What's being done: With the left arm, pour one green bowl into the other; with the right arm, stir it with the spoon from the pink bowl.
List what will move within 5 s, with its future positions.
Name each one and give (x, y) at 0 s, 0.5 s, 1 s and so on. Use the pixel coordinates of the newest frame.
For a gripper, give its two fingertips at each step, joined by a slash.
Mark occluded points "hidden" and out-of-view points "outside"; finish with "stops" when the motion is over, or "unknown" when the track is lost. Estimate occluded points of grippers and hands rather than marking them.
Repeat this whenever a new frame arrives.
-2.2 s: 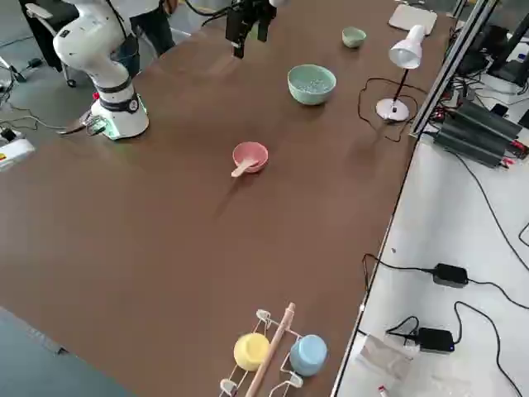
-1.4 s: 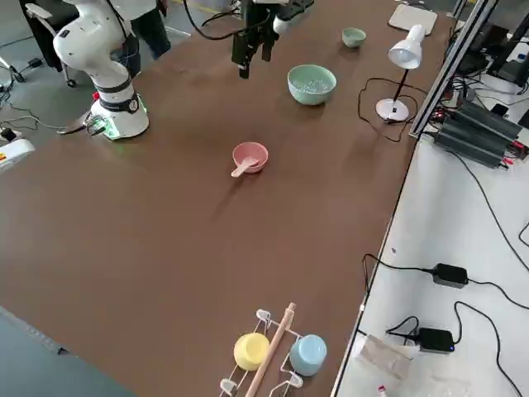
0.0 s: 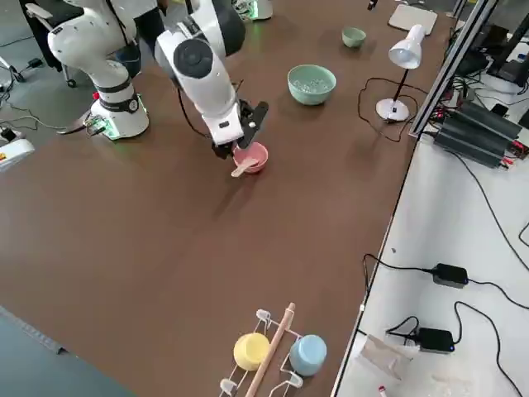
small green bowl: (354, 37) (354, 37) (354, 37) (361, 30) (369, 23) (373, 17) (364, 16) (355, 15) (351, 22) (348, 30) (345, 37)
robot's left gripper: (370, 8)/(373, 6) (363, 28)/(365, 26) (357, 32)/(360, 31) (357, 35)/(357, 35) (366, 18)/(367, 18) (375, 12)/(375, 11) (373, 1)/(373, 0) (352, 7)/(352, 6) (351, 20)/(350, 19) (346, 24)/(346, 24) (339, 30)/(339, 30)
robot's right gripper: (231, 154)/(245, 128) (225, 174)/(238, 151) (232, 184)/(244, 163) (234, 183)/(242, 163) (231, 186)/(237, 168) (234, 181)/(238, 166) (235, 176)/(238, 165) (237, 175)/(239, 166) (238, 173)/(239, 168) (239, 170)/(239, 168) (241, 163)/(242, 162)

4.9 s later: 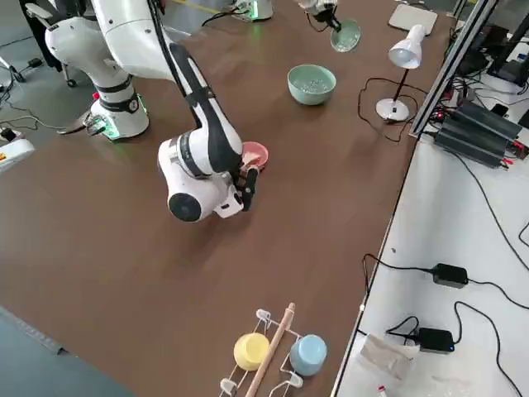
small green bowl: (345, 36) (341, 40) (337, 45) (334, 48) (333, 48) (335, 43) (338, 36) (343, 26) (353, 10) (367, 4) (373, 2)
pale pink spoon: (246, 163) hidden hidden hidden hidden hidden hidden hidden (309, 86) (313, 66) (315, 56)
robot's left gripper: (339, 30)/(338, 29) (339, 32)/(338, 32) (328, 40)/(327, 40) (328, 44)/(327, 43) (327, 40)/(326, 40) (327, 39)/(326, 39) (333, 31)/(333, 31) (332, 22)/(332, 21) (345, 2)/(344, 1) outside outside
robot's right gripper: (241, 165)/(241, 164) (246, 155)/(247, 153) (259, 133)/(260, 131) (268, 121)/(269, 119) (274, 119)/(275, 117) (275, 116)/(276, 114) (276, 115)/(277, 113) (290, 97)/(291, 95) (306, 73)/(308, 72) (314, 51)/(315, 50) (314, 37)/(315, 36)

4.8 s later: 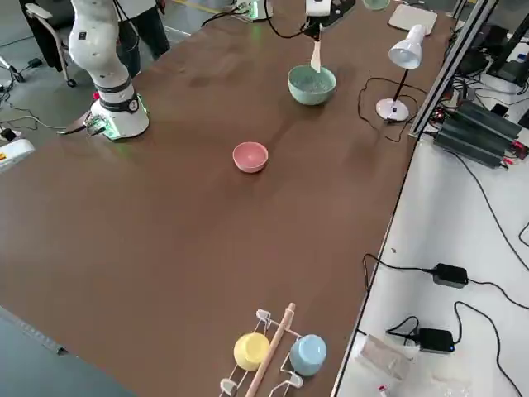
small green bowl: (376, 1) (370, 4) (363, 6) (360, 14) (359, 24) (358, 35) stops
pale pink spoon: (316, 55) (314, 59) (313, 64) (311, 66) (308, 68) (306, 70) (310, 72) (313, 74) (313, 74) (313, 74) (322, 73)
robot's left gripper: outside outside (360, 3)/(360, 3) (358, 13)/(358, 13) (358, 27)/(358, 26) (358, 30)/(358, 26) (372, 13)/(372, 5) outside outside outside outside
robot's right gripper: (316, 40)/(317, 39) (314, 37)/(315, 37) (314, 39)/(315, 38) (312, 55)/(313, 54) (311, 60)/(312, 59) (307, 57)/(308, 56) (311, 55)/(313, 54) (316, 62)/(317, 62) (311, 68)/(312, 67) (314, 58)/(315, 58) (322, 58)/(323, 57)

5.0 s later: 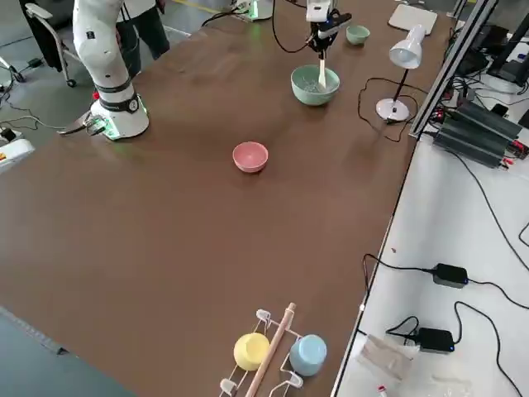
pale pink spoon: (322, 73) (319, 71) (317, 69) (309, 76) (301, 82) (296, 85) hidden hidden (258, 136) (254, 140) (250, 145)
robot's right gripper: (322, 58)/(323, 57) (316, 66)/(318, 65) (318, 49)/(319, 49) (314, 30)/(315, 30) (309, 43)/(310, 43) (294, 80)/(295, 79) (282, 98)/(283, 97) (266, 115)/(267, 113) (254, 130)/(255, 129) (240, 144)/(240, 143) (239, 148)/(239, 146)

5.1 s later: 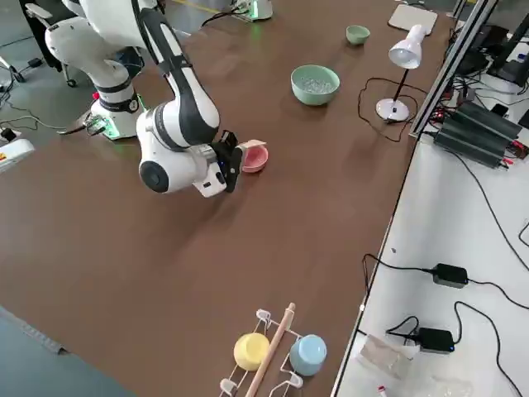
pale pink spoon: (249, 146) (248, 148) (247, 151) (246, 153) (245, 155) (244, 158) (243, 162) (242, 166) stops
robot's right gripper: (239, 149)/(239, 148) (236, 154)/(236, 153) (235, 157)/(235, 155) (234, 158)/(235, 157) (234, 161)/(234, 159) (234, 162)/(235, 160) (234, 168)/(238, 157) (232, 173)/(239, 154) (232, 178)/(241, 155) (234, 179)/(243, 155) (229, 180)/(240, 153)

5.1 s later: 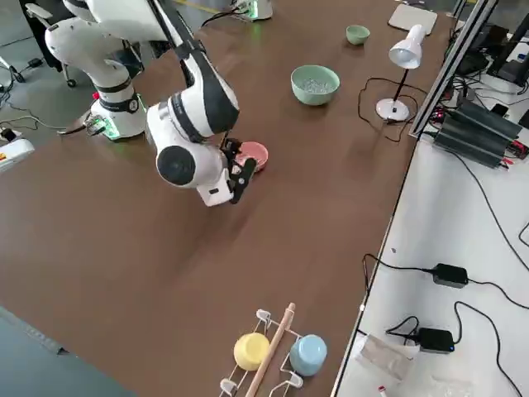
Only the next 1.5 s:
robot's right gripper: (225, 180)/(238, 153) (229, 161)/(243, 132) (241, 102)/(260, 78) (247, 54)/(267, 34)

